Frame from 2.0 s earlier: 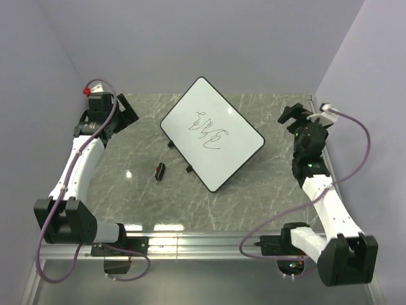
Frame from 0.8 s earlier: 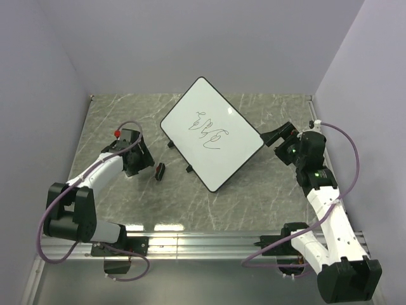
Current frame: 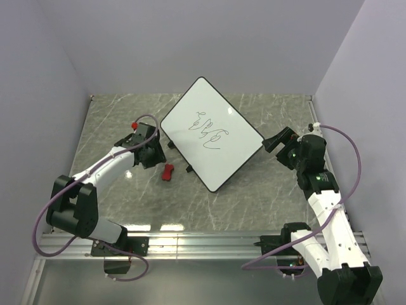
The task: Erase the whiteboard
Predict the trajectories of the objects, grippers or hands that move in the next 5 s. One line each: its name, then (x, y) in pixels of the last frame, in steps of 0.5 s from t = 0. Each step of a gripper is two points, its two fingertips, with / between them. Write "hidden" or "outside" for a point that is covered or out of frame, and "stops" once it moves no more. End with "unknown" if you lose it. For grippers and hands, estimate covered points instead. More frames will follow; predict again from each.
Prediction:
red and black eraser: (167, 172) (167, 172) (167, 172) (170, 163) (174, 153) (188, 148) (202, 143) (209, 140) (205, 141) (218, 151) (202, 149)
robot's left gripper: (155, 164)/(164, 160) (156, 172)/(171, 168) (162, 172)/(172, 170) (167, 170)/(167, 170) (174, 152)/(174, 151) (210, 139)/(210, 139) (238, 130)/(238, 130) (209, 139)/(209, 139) (206, 141)/(206, 141) (218, 150)/(218, 150) (205, 152)/(205, 152)
robot's right gripper: (264, 141)/(279, 153) (264, 145)/(280, 156) (264, 145)/(280, 157) (259, 141)/(274, 151) (249, 131)/(262, 139) (248, 134)/(249, 134) (249, 142)/(250, 143) stops

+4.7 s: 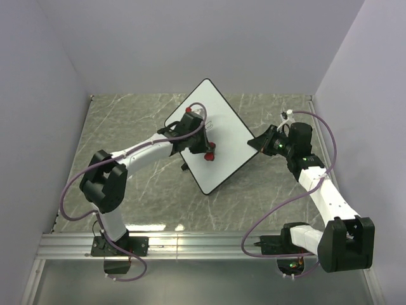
red and black eraser: (211, 152) (197, 148) (187, 145) (185, 138) (184, 132) (190, 129) (222, 113) (191, 127) (198, 123) (198, 127) (181, 129)
robot's left gripper: (210, 151)/(211, 151) (201, 150)/(201, 150) (189, 145)/(189, 145) (217, 119)/(218, 119) (185, 131)/(185, 131) (184, 127)/(184, 127) (223, 112)/(223, 112) (193, 127)/(193, 127) (195, 123)/(195, 123) (221, 126)/(221, 126) (190, 128)/(190, 128)

